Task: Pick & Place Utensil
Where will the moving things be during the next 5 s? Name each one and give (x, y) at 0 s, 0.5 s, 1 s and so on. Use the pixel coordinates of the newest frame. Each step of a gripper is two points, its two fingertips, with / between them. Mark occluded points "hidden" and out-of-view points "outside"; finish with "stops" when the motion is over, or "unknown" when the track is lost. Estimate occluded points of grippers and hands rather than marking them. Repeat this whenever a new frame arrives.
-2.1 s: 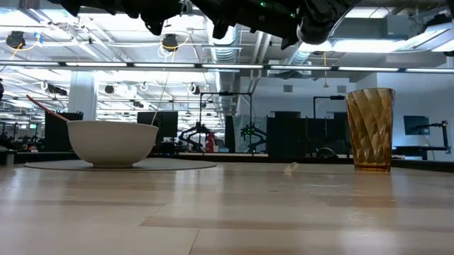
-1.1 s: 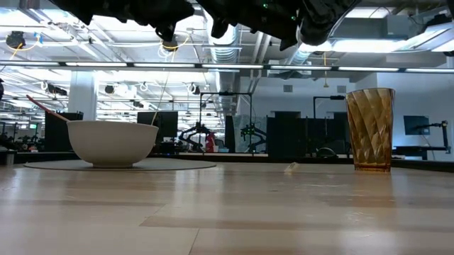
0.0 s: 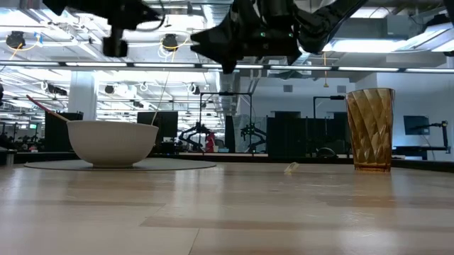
amber textured glass: (371, 130) (371, 130) (371, 130) (371, 130) (371, 130) (371, 130) (371, 130) (371, 130) (371, 129) (369, 128) (342, 127)
robot's left gripper: (161, 18)/(161, 18) (50, 25)/(51, 25) outside (52, 67)/(53, 67) (45, 74)/(52, 73) (73, 73)/(79, 69) (162, 67)/(162, 63) (165, 40)/(165, 37) stops
robot's right gripper: (192, 36)/(191, 46) (194, 44)/(194, 52) (193, 43)/(192, 51) (193, 43)/(192, 51) (193, 43)/(192, 51) (202, 40)/(201, 48) (239, 48)/(239, 56) (306, 83)/(312, 86) (344, 84)/(352, 85) (350, 105)/(358, 103) (337, 95)/(337, 94)

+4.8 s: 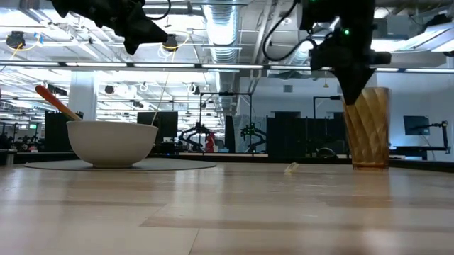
amber textured glass: (368, 127) (304, 125) (239, 123) (197, 124) (188, 129) (181, 130) stops
robot's left gripper: (166, 39)/(166, 36) (168, 34)/(168, 31) (156, 6)/(155, 3) (155, 10)/(154, 6) (156, 26)/(155, 23) stops
robot's right gripper: (350, 105)/(352, 104) (262, 50)/(262, 50) (202, 73)/(202, 73) (192, 104)/(193, 104) (190, 105)/(192, 106) (181, 84)/(185, 86) (216, 29)/(220, 34) (266, 85)/(271, 85) (294, 73)/(301, 72) (286, 134)/(295, 135) (292, 165)/(302, 165)

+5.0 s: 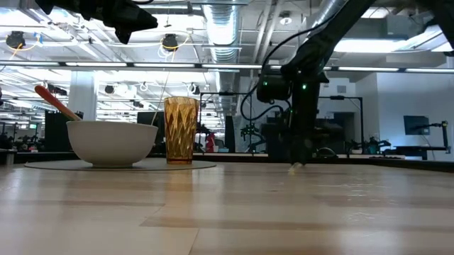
pale yellow straw: (294, 168) (291, 167) (290, 160) (255, 109) (221, 58) (196, 64) (187, 82) (178, 100) (173, 112) stops
robot's left gripper: (157, 25)/(156, 22) (157, 25)/(156, 22) (157, 25)/(156, 22) (157, 24)/(156, 21) (159, 17)/(158, 14) (159, 17)/(158, 14) (159, 17)/(158, 15) (159, 17)/(158, 15) (159, 17)/(158, 15) (156, 13)/(155, 11) outside
robot's right gripper: (292, 165)/(302, 165) (287, 166)/(295, 166) (272, 159)/(274, 159) (242, 72)/(243, 73) (217, 19)/(217, 20) (187, 23)/(187, 24) (173, 46)/(174, 47) (170, 55)/(173, 57) (166, 41)/(174, 47) (212, 8)/(215, 14) outside/(290, 5)

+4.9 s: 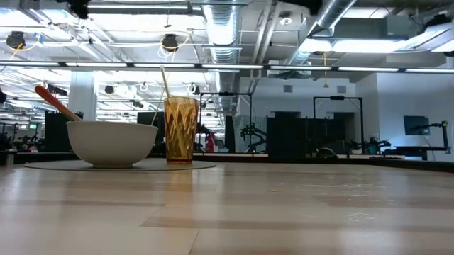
robot's left gripper: outside (112, 20)/(110, 16) (124, 43)/(122, 40) (124, 42)/(122, 39) (124, 42)/(122, 39) (126, 47)/(124, 44) (121, 40)/(118, 37) (127, 51)/(126, 48) (123, 74)/(121, 71) stops
robot's right gripper: outside (332, 5)/(328, 14) (344, 26)/(337, 35) (349, 30)/(343, 39) (357, 40)/(350, 49) (350, 64)/(346, 71) (353, 63)/(348, 70) stops

